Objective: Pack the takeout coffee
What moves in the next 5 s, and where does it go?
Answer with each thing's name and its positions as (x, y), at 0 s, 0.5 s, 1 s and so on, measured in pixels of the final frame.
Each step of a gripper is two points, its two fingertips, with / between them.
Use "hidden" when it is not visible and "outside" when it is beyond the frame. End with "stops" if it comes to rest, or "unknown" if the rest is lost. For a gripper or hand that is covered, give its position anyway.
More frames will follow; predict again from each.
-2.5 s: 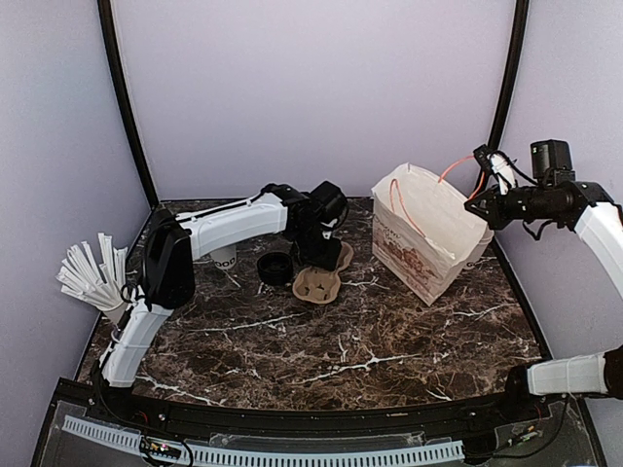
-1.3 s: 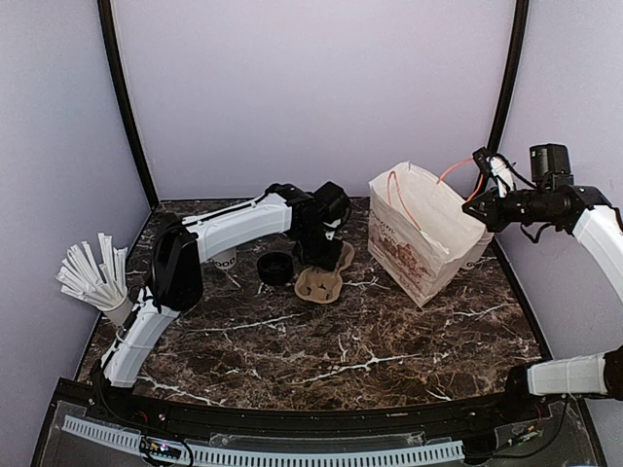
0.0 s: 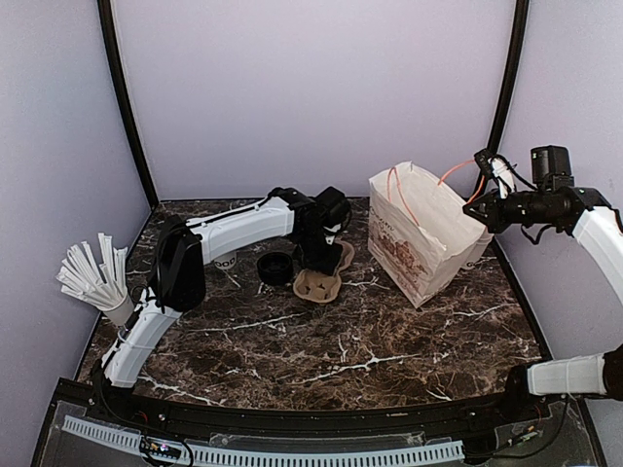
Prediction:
white paper bag with orange handles: (424, 234) (423, 234) (420, 234) (377, 269) (333, 308) (334, 309) (334, 309) (333, 310) (331, 310) stops
brown pulp cup carrier: (323, 272) (314, 271) (290, 212) (281, 186) (274, 166) (304, 191) (337, 219) (350, 248) (343, 266) (336, 284) (330, 296)
robot's left gripper: (318, 269)/(331, 274) (309, 268)/(320, 272) (284, 210)/(297, 214) (263, 165)/(274, 170) (263, 162)/(272, 167) (290, 175)/(295, 181) (326, 205)/(329, 215) (344, 247)/(346, 257) (331, 262)/(334, 273) (329, 290)/(331, 300) (325, 305)/(328, 315)
robot's right gripper: (465, 208)/(465, 208) (465, 209)/(465, 209) (464, 199)/(464, 199) (396, 245)/(396, 245) (362, 248)/(360, 238) (406, 244)/(399, 220) (428, 256)/(428, 235) (425, 257)/(426, 236) (425, 261)/(426, 241) (424, 269)/(425, 249) (424, 272)/(424, 252)

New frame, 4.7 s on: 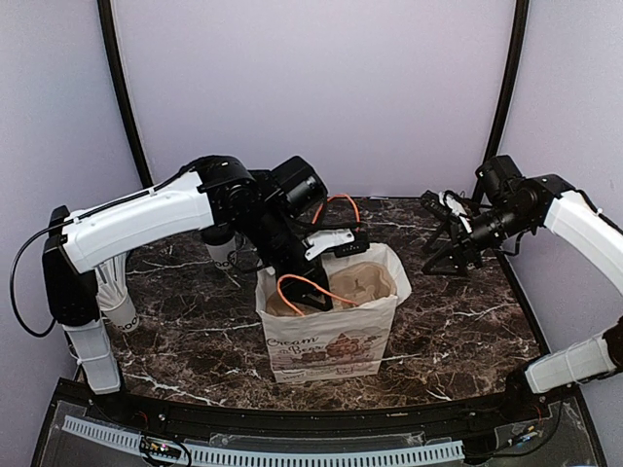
brown pulp cup carrier: (333, 291) (327, 300) (327, 301) (324, 311) hidden hidden hidden hidden hidden hidden hidden
robot's left gripper: (326, 298)/(329, 308) (322, 310)/(327, 320) (323, 302)/(328, 313) (316, 324)/(321, 335) (312, 339)/(319, 350) (312, 341)/(320, 353) (316, 340)/(325, 353) (315, 322)/(329, 343) (326, 283)/(342, 308) (299, 201)/(320, 222) (278, 251)/(290, 260)
robot's right gripper: (424, 270)/(425, 251) (424, 273)/(424, 253) (424, 274)/(424, 254) (423, 275)/(423, 255) (424, 278)/(424, 258) (424, 278)/(424, 258) (424, 278)/(424, 258) (425, 280)/(424, 260) (424, 280)/(423, 260) (423, 280)/(422, 260) (402, 238)/(401, 218)

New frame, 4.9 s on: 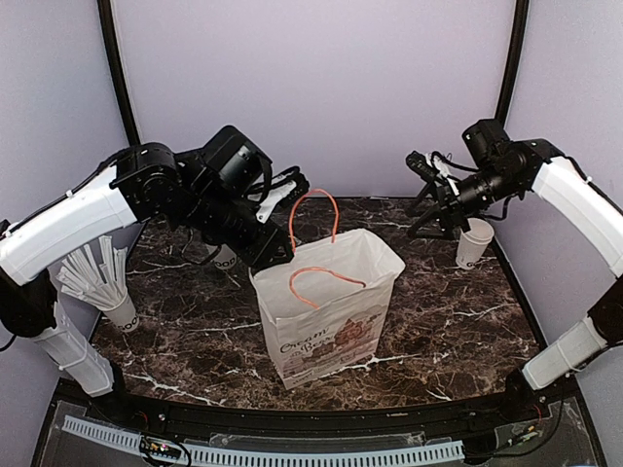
white paper bag with orange handles: (326, 306) (346, 295) (361, 282) (369, 285) (370, 311) (370, 331) (369, 303) (365, 266) (363, 257) (361, 250) (361, 250)
brown pulp cup carrier: hidden hidden hidden (360, 303) hidden (362, 316) (359, 299) (355, 281) hidden hidden hidden
robot's left gripper: (278, 248)/(291, 258) (290, 255)/(291, 256) (321, 230)/(322, 231) (347, 246)/(347, 247) (360, 301)/(360, 303) (349, 317)/(350, 318) (345, 287)/(346, 290) (321, 196)/(336, 214) (313, 182)/(333, 201) (234, 200)/(263, 212) (201, 215)/(233, 215)
robot's right gripper: (409, 234)/(407, 215) (400, 222)/(401, 205) (442, 197)/(452, 188) (446, 204)/(459, 199) (444, 208)/(456, 203) (443, 210)/(454, 204) (443, 210)/(454, 204) (442, 215)/(453, 210) (442, 219)/(453, 213) (444, 240)/(456, 231) (446, 241)/(459, 230)

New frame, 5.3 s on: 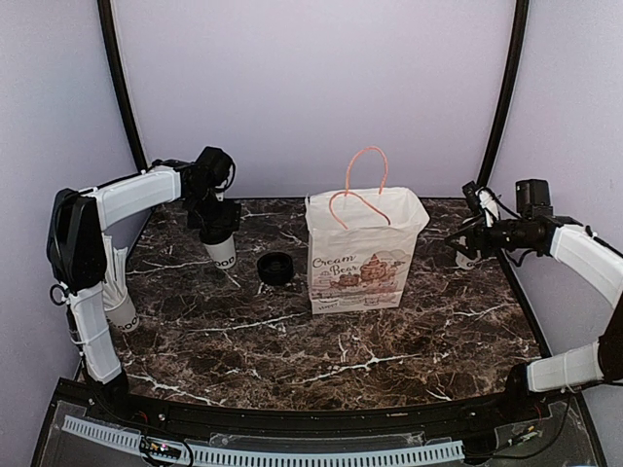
white coffee cup with black lid: (220, 244) (220, 244) (220, 244) (220, 244) (221, 244) (221, 246) (225, 258) (252, 291) (320, 331) (360, 338) (361, 342)
robot's left gripper: (206, 226)/(237, 227) (205, 224)/(236, 225) (205, 220)/(237, 223) (203, 222)/(235, 226) (202, 225)/(233, 228) (206, 226)/(233, 229) (217, 228)/(244, 236) (222, 252)/(247, 268) (318, 305)/(332, 337) (366, 312)/(375, 345) (366, 318)/(372, 350)

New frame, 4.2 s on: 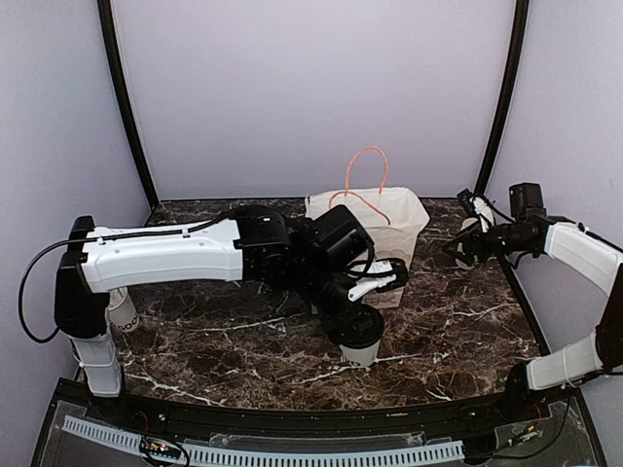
robot's left gripper: (358, 306)/(370, 339) (368, 315)/(375, 348) (365, 316)/(371, 350) (364, 309)/(373, 353) (359, 264)/(371, 316) (229, 152)/(265, 164) (245, 222)/(275, 229) stops
robot's right gripper: (444, 248)/(457, 237) (443, 250)/(456, 239) (443, 251)/(455, 240) (443, 252)/(455, 241) (444, 252)/(456, 241) (455, 204)/(468, 188) (406, 269)/(399, 236) (375, 337)/(358, 294) (374, 345)/(357, 303) (372, 353)/(356, 317) (369, 351)/(356, 318)

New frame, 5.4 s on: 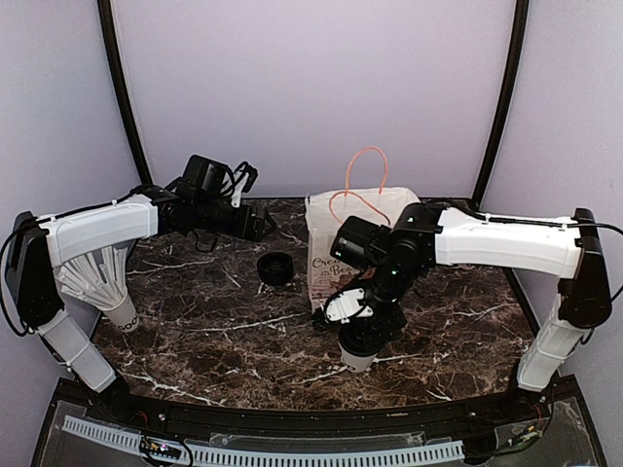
white paper bag with orange handles: (361, 250) (361, 250) (361, 250) (361, 250) (361, 250) (361, 250) (363, 253) (362, 262) (353, 272) (349, 276) (349, 277)
white coffee cup with black lid: (361, 342) (366, 326) (395, 302) (435, 269) (446, 232) (434, 199) (423, 179) (409, 192) (389, 225) (379, 254) (382, 270)
robot's left gripper: (245, 220)/(275, 227) (250, 219)/(277, 228) (289, 147)/(310, 155) (323, 171)/(339, 178) (323, 187)/(340, 194) (331, 190)/(337, 193) (333, 195)/(334, 195) (340, 213)/(341, 213) (322, 216)/(323, 216) (318, 215)/(326, 222) (290, 183)/(304, 190)
robot's right gripper: (368, 349)/(356, 318) (370, 342)/(359, 309) (411, 294)/(408, 260) (456, 280)/(462, 252) (470, 207)/(480, 182) (464, 191)/(471, 166) (448, 177)/(453, 149) (435, 192)/(435, 159) (409, 230)/(402, 195) (392, 264)/(382, 227) (400, 287)/(387, 249)

